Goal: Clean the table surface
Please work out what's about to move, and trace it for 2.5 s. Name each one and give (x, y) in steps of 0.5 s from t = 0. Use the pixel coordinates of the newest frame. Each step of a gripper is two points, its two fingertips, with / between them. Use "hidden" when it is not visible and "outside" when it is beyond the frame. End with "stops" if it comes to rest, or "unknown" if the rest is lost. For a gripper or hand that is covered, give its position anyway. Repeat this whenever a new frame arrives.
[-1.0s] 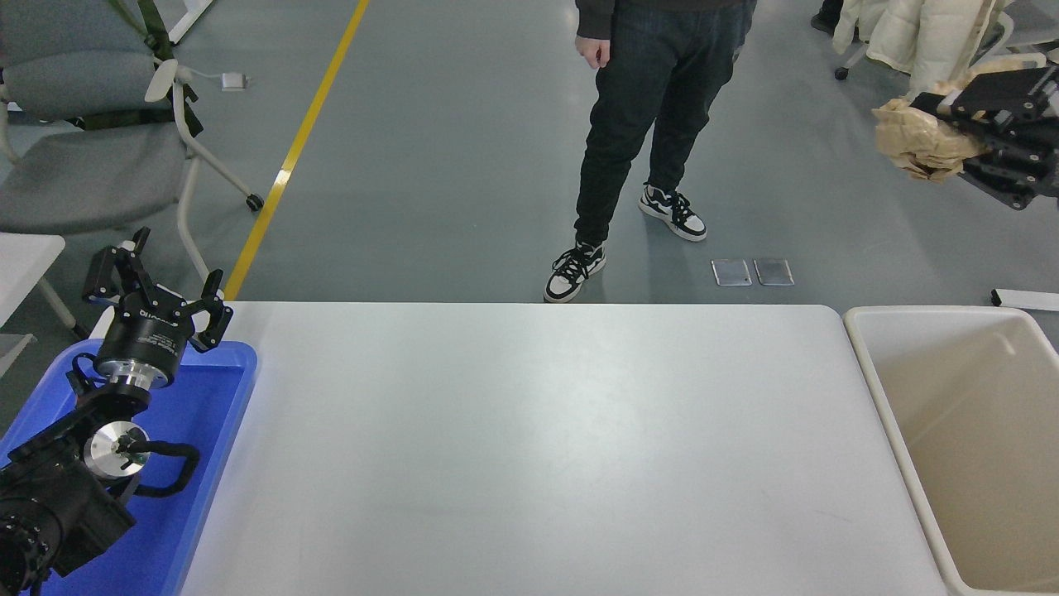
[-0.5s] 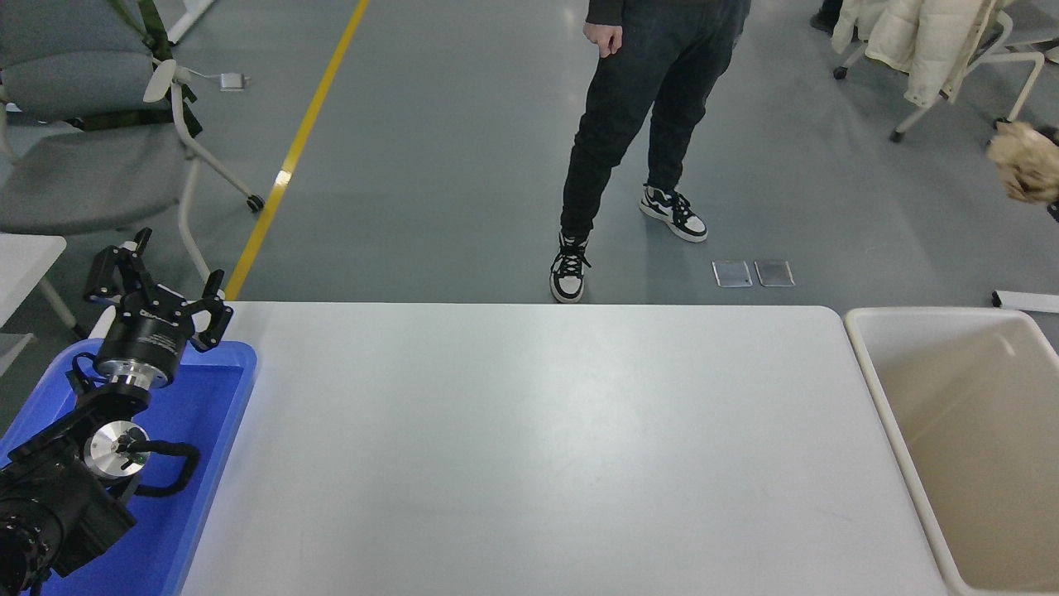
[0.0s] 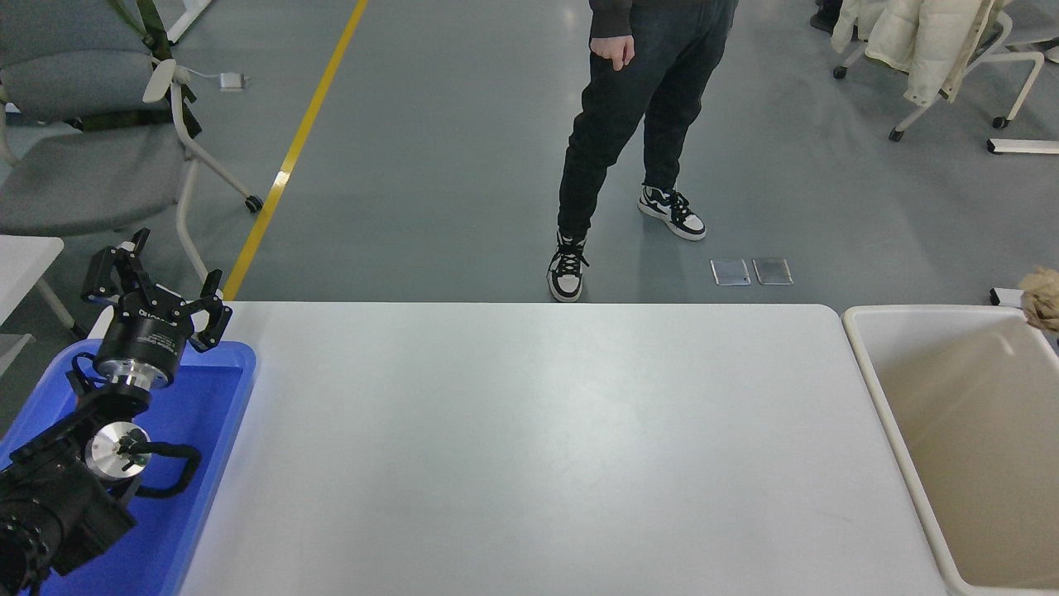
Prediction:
crumpled brown paper: (1047, 300) (1031, 383) (1022, 424) (981, 443) (913, 465) hidden
robot's right gripper: outside (1043, 377)/(1043, 377) (1042, 410)/(1042, 410) (1054, 385)/(1043, 448) (1051, 381)/(1039, 444) (1027, 345)/(982, 398)

